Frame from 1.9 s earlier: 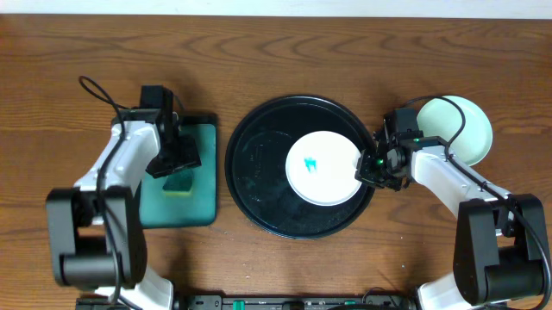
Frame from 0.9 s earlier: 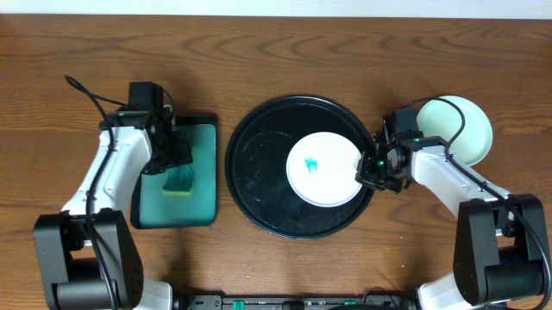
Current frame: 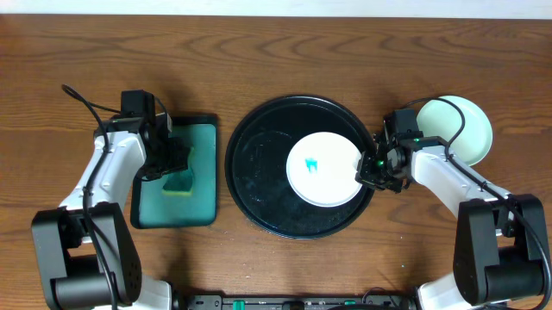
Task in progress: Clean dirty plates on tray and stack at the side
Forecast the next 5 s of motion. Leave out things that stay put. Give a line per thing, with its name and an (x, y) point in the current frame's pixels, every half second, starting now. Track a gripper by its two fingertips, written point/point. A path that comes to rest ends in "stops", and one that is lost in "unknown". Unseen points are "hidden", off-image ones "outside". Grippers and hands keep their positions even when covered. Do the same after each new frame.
green and yellow sponge: (179, 171) (179, 171) (177, 171) (178, 171) (179, 171) (179, 171) (179, 170) (178, 165) (170, 141) (155, 117) (155, 117)
robot's left gripper: (169, 167)/(185, 163) (173, 171)/(186, 167) (173, 171)/(189, 166) (173, 170)/(192, 165) (170, 163)/(190, 158) (171, 164)/(190, 159) (181, 167)/(183, 166) (182, 167)/(183, 167) (166, 139)/(167, 138) (151, 122)/(153, 122) (151, 122)/(153, 122)

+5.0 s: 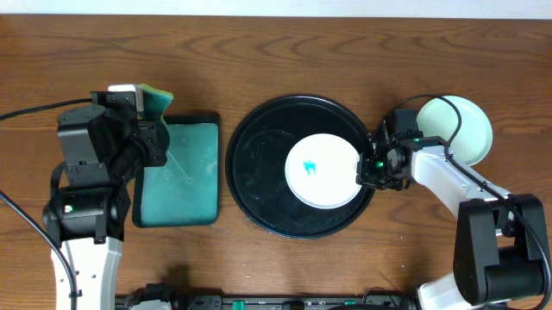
white plate: (323, 171) (317, 174) (303, 175) (289, 178) (285, 179) (286, 181) (288, 183) stops
green and yellow sponge: (155, 117) (156, 117) (167, 141) (195, 159) (241, 165) (275, 175) (291, 184) (289, 187) (287, 189) (293, 189) (290, 176)
robot's left gripper: (151, 122)/(153, 122) (151, 122)/(153, 122) (168, 146)/(169, 145) (181, 163)/(183, 162) (250, 158)/(252, 158) (270, 173)/(271, 172) (308, 190)/(309, 189) (272, 162)/(273, 162) (252, 172)/(254, 172) (305, 197)/(307, 198) (292, 170)/(294, 170)
robot's right gripper: (358, 179)/(358, 179) (352, 179)/(352, 179) (340, 180)/(340, 180) (324, 180)/(324, 180) (320, 182)/(320, 182) (320, 182)/(320, 182) (322, 183)/(322, 183) (321, 184)/(321, 184) (320, 184)/(320, 184) (324, 184)/(324, 184) (324, 189)/(324, 189)

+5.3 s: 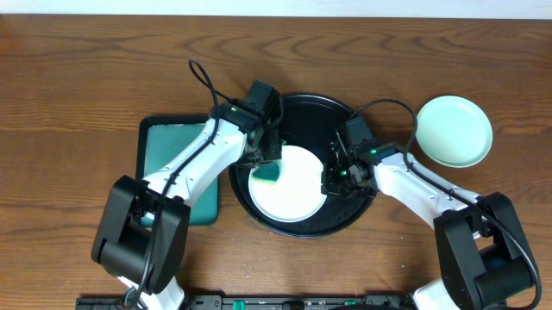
white plate: (287, 183) (287, 187) (287, 187) (287, 188) (284, 188) (289, 170) (300, 141) (323, 150) (348, 182) (328, 178) (304, 153)
green and yellow sponge: (268, 161) (210, 179) (188, 174) (180, 171) stops
robot's left gripper: (266, 158)/(268, 157) (208, 171)/(210, 171) (175, 159)/(177, 159) (172, 168)/(187, 163) (158, 163)/(190, 151) (147, 169)/(186, 158) (148, 180)/(186, 168) (151, 181)/(189, 168) (153, 181)/(191, 168) stops
robot's right gripper: (324, 189)/(324, 189) (323, 185)/(323, 185) (323, 187)/(323, 187) (323, 187)/(323, 187) (323, 187)/(323, 187) (307, 178)/(307, 178) (330, 146)/(330, 146) (360, 153)/(360, 153) (395, 196)/(395, 196) (358, 195)/(358, 195) (343, 147)/(343, 147)

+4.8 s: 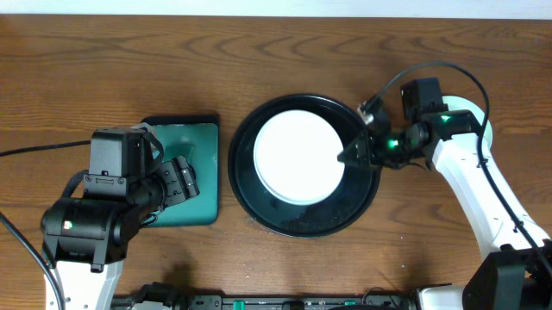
white plate: (299, 158) (312, 145) (319, 136) (325, 127) (332, 116) (334, 117) (333, 117) (328, 118) (322, 120) (320, 132) (347, 120)
robot's right gripper: (339, 157)/(339, 157) (353, 140)/(353, 140) (361, 120)/(361, 120) (345, 105)/(345, 105) (334, 99)/(334, 99) (335, 100)/(335, 100) (335, 99)/(335, 99) (326, 103)/(326, 103) (330, 100)/(330, 100) (330, 117)/(330, 117) (375, 114)/(375, 114)

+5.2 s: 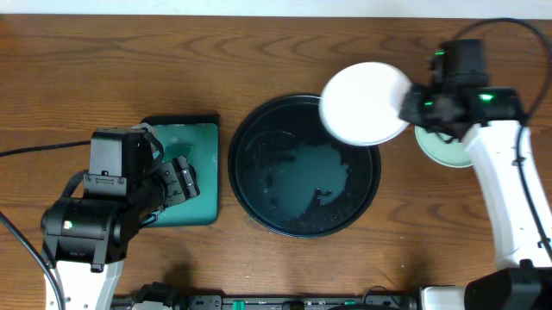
white plate: (367, 103) (431, 115) (455, 122) (452, 126) stops
robot's right gripper: (412, 109)/(412, 109) (488, 130)/(488, 130) (488, 141)/(490, 143) (483, 133)/(488, 140) (423, 96)/(436, 100) (348, 141)/(393, 116) (360, 137)/(410, 120) (393, 112)/(448, 112) (426, 140)/(477, 139) (414, 169)/(461, 161) (414, 168)/(457, 163)

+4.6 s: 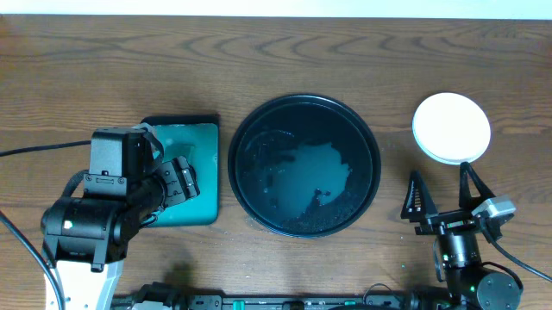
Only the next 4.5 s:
robot's left gripper: (155, 184)/(193, 172) (155, 184)/(193, 172) (155, 184)/(193, 172) (155, 184)/(193, 172) (155, 184)/(193, 172) (155, 184)/(193, 172) (155, 184)/(193, 172) (153, 183)/(193, 173) (121, 143)/(169, 145) (127, 146)/(173, 146)
robot's right gripper: (415, 171)/(461, 164) (413, 168)/(456, 163) (400, 174)/(438, 176) (396, 176)/(441, 174) (397, 177)/(446, 173) stops

